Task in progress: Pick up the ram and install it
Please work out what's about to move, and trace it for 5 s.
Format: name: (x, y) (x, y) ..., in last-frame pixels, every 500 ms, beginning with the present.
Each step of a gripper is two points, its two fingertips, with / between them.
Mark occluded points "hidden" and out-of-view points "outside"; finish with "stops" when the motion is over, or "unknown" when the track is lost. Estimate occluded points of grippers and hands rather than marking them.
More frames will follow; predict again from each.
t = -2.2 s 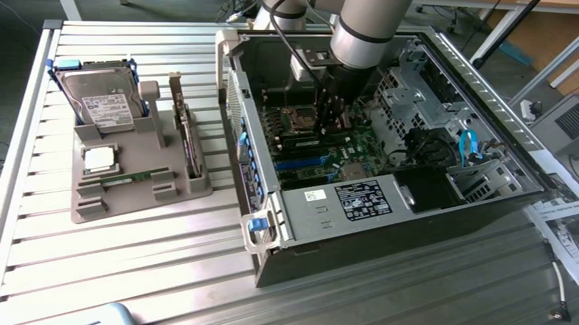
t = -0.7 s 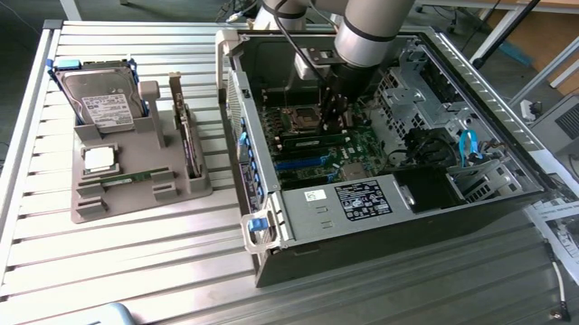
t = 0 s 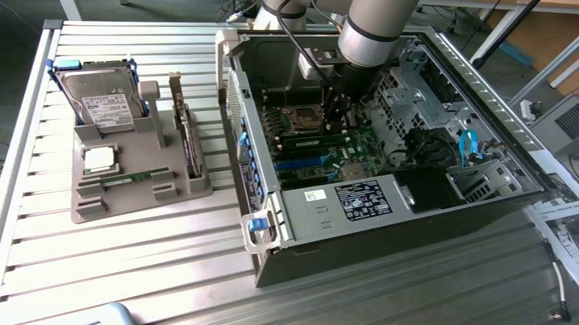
gripper: (317, 174)/(317, 174) (320, 174)/(320, 174) (322, 173)/(322, 174) (325, 173)/(325, 174) (327, 173)/(327, 174) (329, 174)/(329, 174) (330, 174)/(330, 174) (331, 174)/(331, 174) (334, 173)/(334, 174) stops

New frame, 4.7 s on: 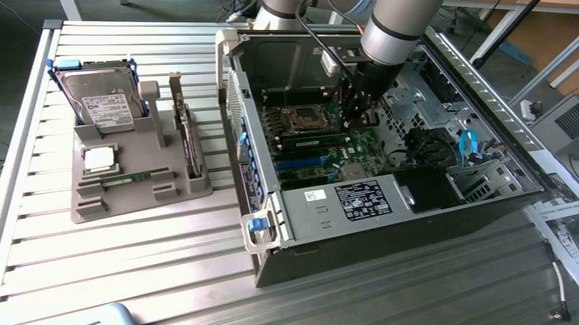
gripper: (337, 173)/(337, 174) (339, 173)/(339, 174) (342, 173)/(342, 173) (347, 172)/(347, 172) (350, 172)/(351, 172) (350, 172)/(351, 172) (350, 172)/(351, 172) (349, 172)/(349, 172) (348, 173)/(348, 173) stops

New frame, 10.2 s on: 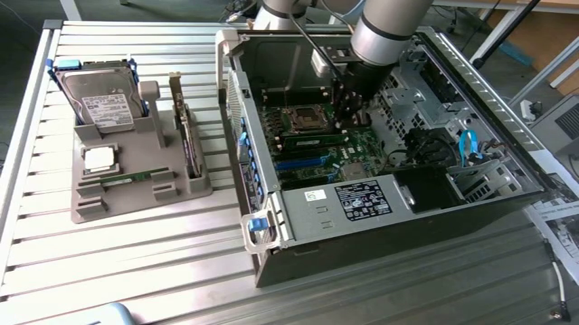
gripper: (327, 173)/(327, 174) (320, 173)/(320, 174) (314, 173)/(314, 173) (308, 173)/(308, 173) (301, 173)/(301, 173) (296, 173)/(296, 173) (292, 173)/(292, 173) (287, 173)/(287, 173) (285, 173)/(285, 174) stops

